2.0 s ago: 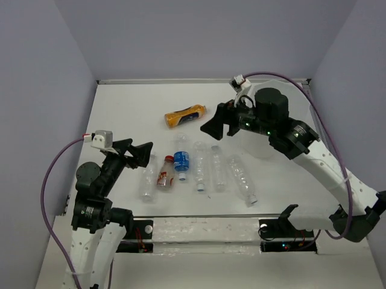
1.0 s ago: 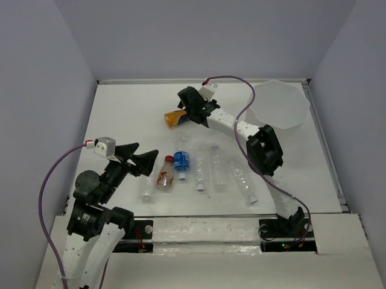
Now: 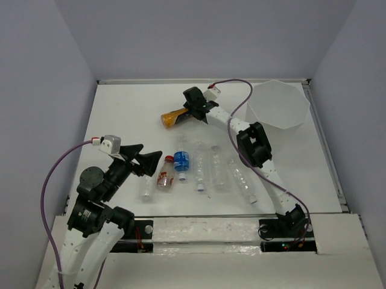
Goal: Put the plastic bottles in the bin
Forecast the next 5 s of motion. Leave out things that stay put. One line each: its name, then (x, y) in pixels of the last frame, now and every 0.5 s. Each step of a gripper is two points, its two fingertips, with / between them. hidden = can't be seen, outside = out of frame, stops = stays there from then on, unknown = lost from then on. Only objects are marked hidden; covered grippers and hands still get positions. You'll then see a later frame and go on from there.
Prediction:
orange bottle: (180, 116) (184, 82) (262, 57) (304, 94) (273, 113) (268, 124) (267, 123) (267, 122) (267, 122) (266, 121) (266, 117)
clear plastic bottle: (148, 178) (148, 178) (148, 178) (148, 178) (148, 178) (149, 177) (150, 177) (164, 144) (216, 85) (279, 78) (278, 120)
robot's left gripper: (144, 144)/(162, 150) (142, 143)/(161, 148) (140, 142)/(159, 147) (139, 144)/(158, 143) (138, 151)/(158, 145) (137, 170)/(157, 166) (145, 174)/(157, 172) (142, 140)/(156, 136) (210, 76)/(223, 75) (282, 69)/(295, 71) (279, 71)/(301, 78)
robot's right gripper: (191, 103)/(199, 110) (183, 59)/(195, 66) (280, 40)/(298, 49) (322, 69)/(342, 79) (281, 76)/(308, 79) (283, 73)/(311, 78) (267, 81)/(292, 82) (267, 84)/(292, 83) (305, 90)/(328, 89) (312, 103)/(335, 99) (304, 108)/(327, 103)

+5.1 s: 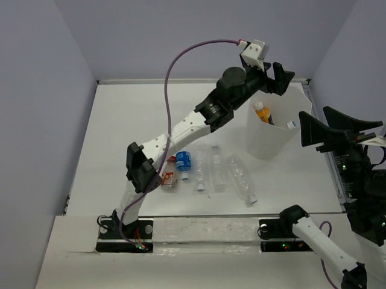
red-capped bottle: (169, 173) (169, 173) (169, 173) (168, 173) (165, 170) (162, 167) (174, 151) (205, 125) (234, 133) (257, 118) (278, 104)
robot's left gripper: (269, 64)/(292, 72) (185, 124)/(207, 128) (159, 174)/(180, 173) (155, 175)/(175, 174) (158, 178)/(175, 178) (156, 178)/(172, 177) (149, 160)/(168, 158) (194, 134)/(209, 136) (225, 138)/(240, 146) (228, 133)/(243, 142) (175, 154)/(194, 154)
robot's right gripper: (302, 108)/(324, 104) (272, 111)/(293, 107) (258, 118)/(276, 114) (258, 119)/(276, 114) (254, 121)/(272, 116) (253, 121)/(270, 116) (246, 121)/(262, 115) (233, 121)/(247, 115) (230, 120)/(243, 116) (239, 109)/(246, 108) (296, 66)/(309, 69)

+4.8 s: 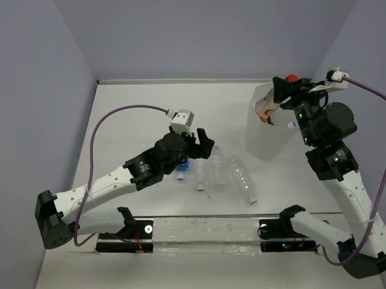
red-capped bottle: (275, 99) (282, 110) (275, 119) hidden (273, 122) hidden hidden hidden hidden hidden hidden
blue-label bottle: (181, 157) (181, 157) (180, 154) (175, 143) (180, 141) (210, 125) (249, 97) (280, 96) (284, 113) stops
clear plastic bottle: (200, 166) (200, 166) (200, 166) (200, 166) (200, 166) (200, 166) (200, 166) (200, 166) (200, 164) (194, 157) (216, 135)
robot's left gripper: (195, 138)/(213, 141) (168, 160)/(188, 159) (169, 159)/(184, 158) (167, 155)/(180, 153) (170, 148)/(182, 149) (186, 151)/(195, 157) (185, 154)/(200, 158) (184, 167)/(201, 170) (188, 171)/(206, 173) (187, 167)/(200, 168) (189, 161)/(201, 164)
robot's right gripper: (276, 76)/(286, 77) (285, 70)/(309, 77) (279, 73)/(303, 78) (224, 112)/(240, 108) (183, 135)/(197, 129) (186, 127)/(193, 125) (247, 76)/(263, 75) (296, 66)/(314, 71) (276, 71)/(301, 77) (212, 118)/(232, 112) (193, 129)/(210, 127)

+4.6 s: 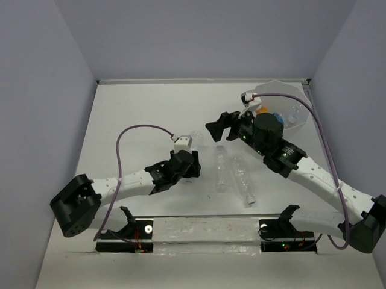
clear plastic bottle: (192, 155) (221, 131) (250, 106) (289, 80) (279, 100) (273, 104) stops
clear plastic bottle: (222, 169) (222, 169) (222, 169) (223, 169) (221, 169) (217, 163) (208, 146) (208, 142) (225, 131) (272, 87) (295, 86)
robot's left gripper: (186, 165)/(199, 166) (190, 161)/(202, 165) (192, 158)/(208, 164) (200, 168)/(218, 172) (210, 170)/(228, 175) (210, 174)/(224, 178) (201, 158)/(214, 161) (202, 157)/(215, 162) (205, 155)/(220, 164) (211, 170)/(228, 177) (228, 181)/(245, 189)
robot's right gripper: (208, 122)/(227, 116) (191, 131)/(207, 129) (202, 118)/(212, 117) (296, 55)/(313, 60) (288, 70)/(304, 74) (278, 73)/(304, 79) (224, 118)/(240, 115) (206, 126)/(219, 124) (210, 121)/(217, 120) (291, 56)/(306, 61) (304, 53)/(318, 58)

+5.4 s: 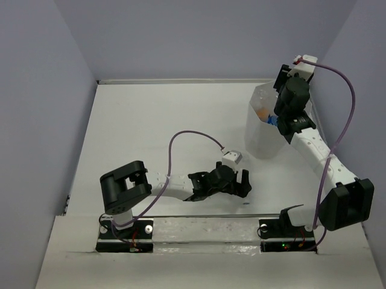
clear plastic bottle: (244, 178) (244, 178) (234, 167) (223, 156) (218, 147) (221, 138) (243, 119) (275, 106) (282, 103) (279, 106) (279, 107)
robot's left gripper: (232, 181)/(249, 188) (235, 181)/(254, 188) (228, 182)/(242, 186) (217, 172)/(231, 177) (210, 162)/(222, 169) (213, 162)/(225, 170) (181, 153)/(200, 161) (146, 150)/(165, 153) (149, 148)/(171, 153) (139, 150)/(160, 153) (144, 151)/(167, 155)
robot's right gripper: (287, 71)/(300, 75) (278, 79)/(301, 87) (285, 79)/(307, 87) (249, 109)/(266, 110) (217, 134)/(227, 128) (211, 136)/(216, 132) (256, 81)/(270, 81) (297, 71)/(315, 76) (275, 94)/(290, 97) (274, 83)/(300, 90) (299, 86)/(323, 89)

